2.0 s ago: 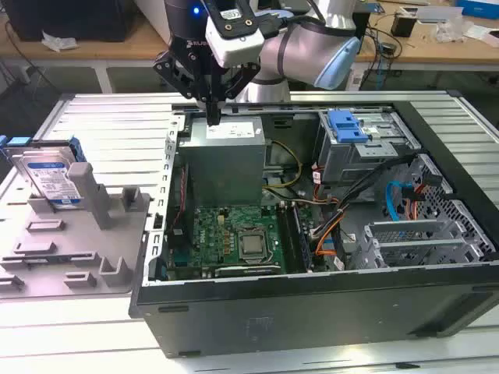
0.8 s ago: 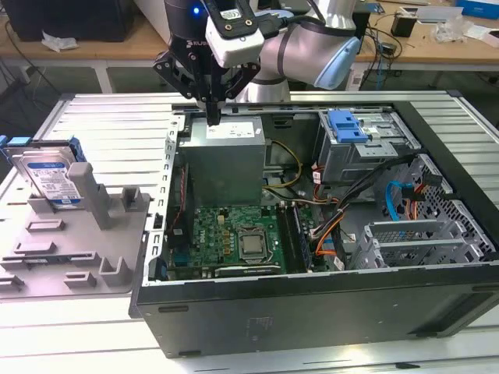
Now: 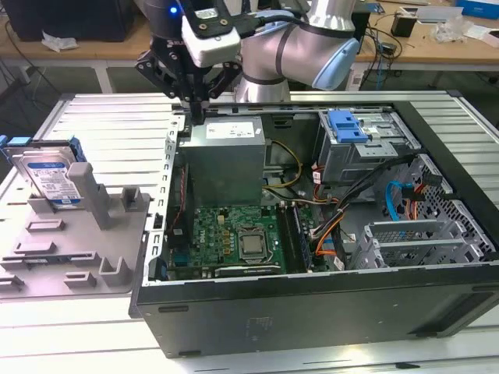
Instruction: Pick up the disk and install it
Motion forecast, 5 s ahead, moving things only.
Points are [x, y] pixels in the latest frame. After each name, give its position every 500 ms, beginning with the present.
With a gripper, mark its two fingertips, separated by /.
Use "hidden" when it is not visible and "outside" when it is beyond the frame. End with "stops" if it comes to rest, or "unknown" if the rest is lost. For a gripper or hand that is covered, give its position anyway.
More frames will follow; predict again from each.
gripper: [198, 124]/[197, 124] [185, 122]/[185, 122] [170, 119]/[169, 119] [156, 116]/[156, 116] [142, 115]/[141, 115] [128, 114]/[127, 114] [112, 112]/[112, 112] [100, 112]/[99, 112] [85, 111]/[85, 111] [73, 111]/[73, 111] [62, 111]/[62, 111]

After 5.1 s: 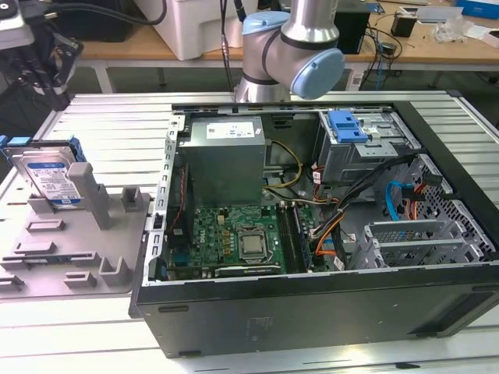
gripper: [59, 111]/[59, 111] [48, 111]/[48, 111] [34, 111]/[33, 111] [16, 111]/[16, 111] [10, 111]/[9, 111] [10, 111]/[9, 111] [9, 111]/[9, 111] [9, 111]/[9, 111] stops

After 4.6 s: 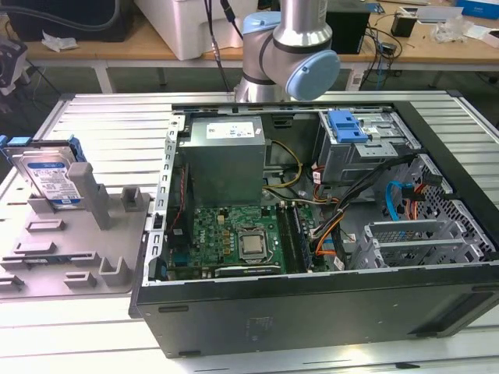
gripper: [8, 112]/[8, 112] [5, 113]/[4, 113] [4, 113]/[4, 113] [4, 114]/[3, 114] [4, 114]/[3, 114] [9, 115]/outside [12, 116]/outside [16, 116]/outside [16, 116]/outside stops

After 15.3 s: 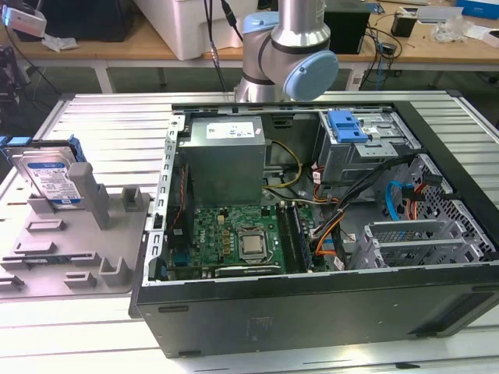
gripper: [15, 126]/[4, 140] [16, 128]/[5, 141] [16, 130]/[6, 143] [16, 132]/[6, 145] [17, 133]/[7, 147] stops

